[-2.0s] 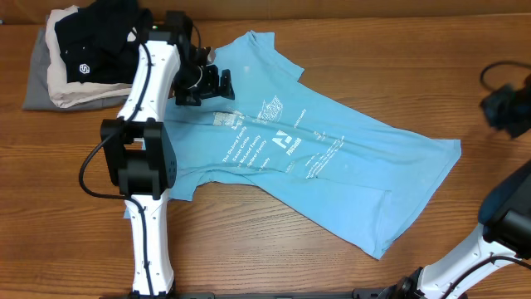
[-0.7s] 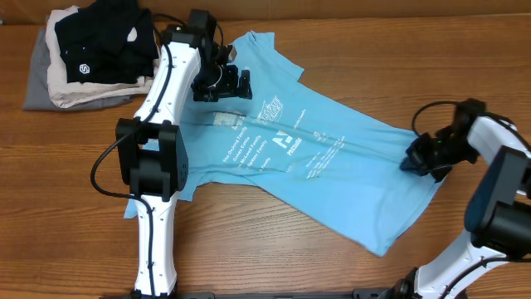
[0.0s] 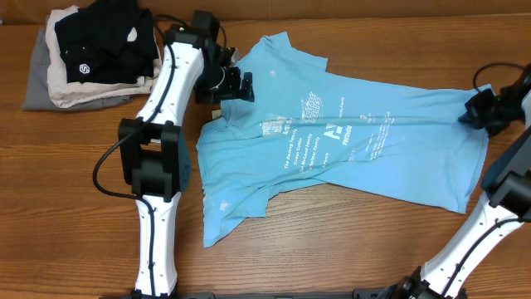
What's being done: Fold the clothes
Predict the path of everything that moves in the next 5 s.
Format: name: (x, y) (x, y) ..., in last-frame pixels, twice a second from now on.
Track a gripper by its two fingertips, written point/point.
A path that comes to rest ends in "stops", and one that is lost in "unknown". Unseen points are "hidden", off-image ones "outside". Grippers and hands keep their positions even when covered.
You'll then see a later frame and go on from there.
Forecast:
robot's left gripper: (220, 102)/(253, 98) (207, 93)/(244, 89) (168, 82)/(207, 72) (205, 135)/(244, 133) (238, 174)/(272, 179) (184, 175)/(224, 169) (193, 218)/(230, 210) (193, 235)/(224, 225) (194, 235)/(210, 228) (196, 234)/(216, 224) (194, 234)/(215, 224)
robot's right gripper: (462, 118)/(462, 119) (508, 54)/outside (499, 89)/outside (472, 137)/(494, 157) (462, 142)/(485, 162) (461, 140)/(485, 164) (461, 140)/(485, 164) (461, 140)/(485, 164) (460, 141)/(484, 166) (458, 140)/(481, 165) (456, 138)/(478, 163)

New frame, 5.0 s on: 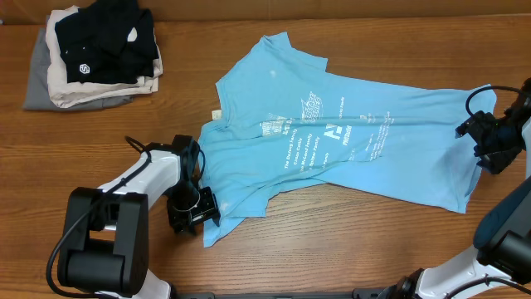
robot's left gripper: (194, 234)/(215, 224) (187, 230)/(212, 221) (174, 156)/(198, 151) (192, 153)/(192, 153) (195, 166)/(195, 166) (201, 174)/(201, 174) (202, 175)/(202, 175) (202, 174)/(202, 174) (202, 174)/(202, 174) (203, 161)/(203, 161) (195, 143)/(195, 143)
robot's right gripper: (456, 138)/(478, 163) (457, 136)/(479, 161) (457, 136)/(478, 161) (456, 137)/(478, 162) (454, 148)/(472, 169) (445, 161)/(464, 182) (452, 152)/(470, 169) (442, 149)/(457, 159) (447, 159)/(447, 160) (453, 167)/(453, 167) (461, 169)/(463, 171)

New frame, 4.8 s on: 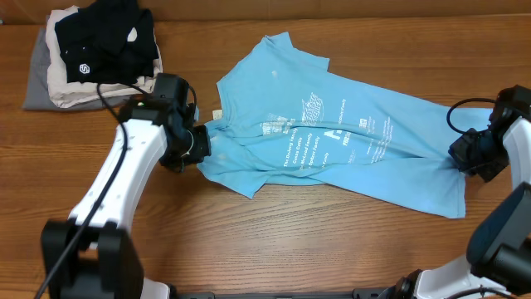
robot's left gripper: (200, 157)/(200, 157) (193, 142)/(193, 142) (193, 143)/(193, 143) (193, 139)/(193, 139) (193, 138)/(194, 138) (193, 138)/(193, 138) (195, 141)/(195, 141) (195, 129)/(196, 129) (196, 129)/(196, 129) stops
robot's right gripper: (459, 169)/(459, 169) (459, 169)/(464, 174) (455, 171)/(455, 171) (454, 161)/(457, 165) (446, 164)/(453, 171) (448, 173)/(448, 173) (448, 183)/(448, 183) (456, 186)/(459, 190) (443, 193)/(447, 198) (440, 189)/(443, 193) (442, 185)/(451, 196)

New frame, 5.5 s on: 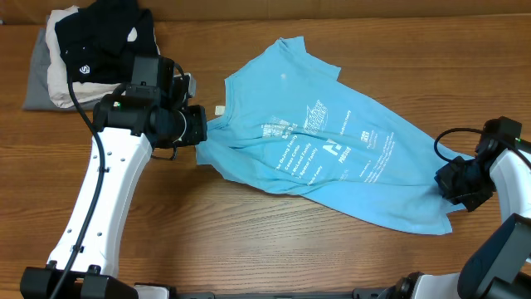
light blue printed T-shirt: (331, 144) (331, 144) (331, 144) (331, 144) (331, 144) (331, 144) (331, 142) (333, 137) (336, 132) stops
robot's left gripper: (199, 131)/(200, 131) (199, 132)/(199, 132) (199, 132)/(199, 132) (199, 132)/(199, 132) (199, 134)/(199, 134) (199, 134)/(199, 134) (200, 113)/(200, 113) (205, 59)/(205, 59) (239, 67)/(239, 67) (247, 58)/(248, 58) (241, 73)/(254, 73)
robot's right gripper: (442, 194)/(443, 196) (439, 201)/(441, 203) (439, 203)/(440, 204) (442, 199)/(447, 205) (441, 191)/(451, 202) (445, 196)/(445, 196) (451, 195)/(452, 196) (462, 196)/(462, 196) (488, 187)/(488, 187) (510, 175)/(510, 175) (487, 159)/(514, 199)

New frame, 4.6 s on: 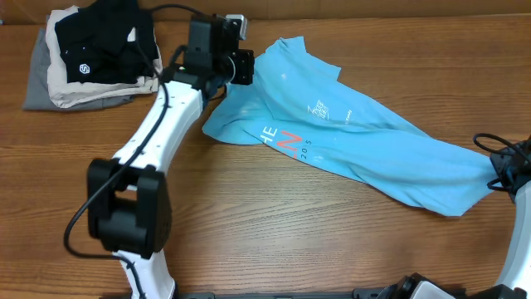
light blue printed T-shirt: (340, 131) (339, 132) (338, 132) (338, 133) (334, 135) (330, 138) stops
robot's left gripper: (250, 61)/(252, 61) (236, 77)/(246, 77) (235, 115)/(239, 114) (224, 128)/(224, 128) (196, 147)/(196, 147) (222, 124)/(230, 121) (251, 125)/(266, 120) (249, 127)/(263, 123) (254, 129)/(265, 126) (258, 130)/(258, 130) (264, 102)/(265, 101)
robot's right gripper: (513, 173)/(513, 173) (473, 164)/(495, 196) (418, 188)/(424, 195) (409, 202)/(414, 210) (428, 190)/(434, 199) (481, 179)/(486, 188) (432, 143)/(444, 158) stops

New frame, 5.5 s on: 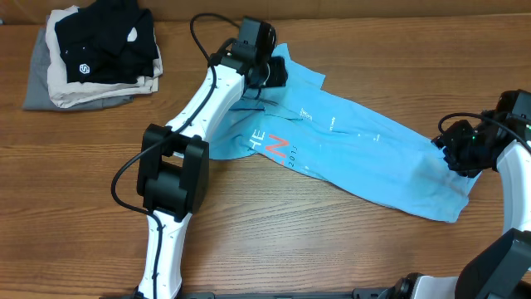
robot's left gripper: (271, 72)/(286, 70) (249, 22)/(280, 27) (246, 48)/(273, 56) (255, 53)/(280, 61) (263, 60)/(263, 60) (262, 60)/(263, 61) (262, 60)/(262, 60) (262, 59)/(262, 59) (255, 61)/(256, 61) (239, 42)/(240, 42) (230, 72)/(230, 72)
robot's right gripper: (432, 141)/(445, 156) (433, 123)/(458, 146) (419, 136)/(447, 158) (421, 139)/(449, 160) (429, 140)/(459, 161) (454, 157)/(483, 182) (449, 160)/(472, 180) (455, 156)/(471, 169) (463, 160)/(463, 160) (469, 149)/(470, 150) (455, 160)/(455, 160)

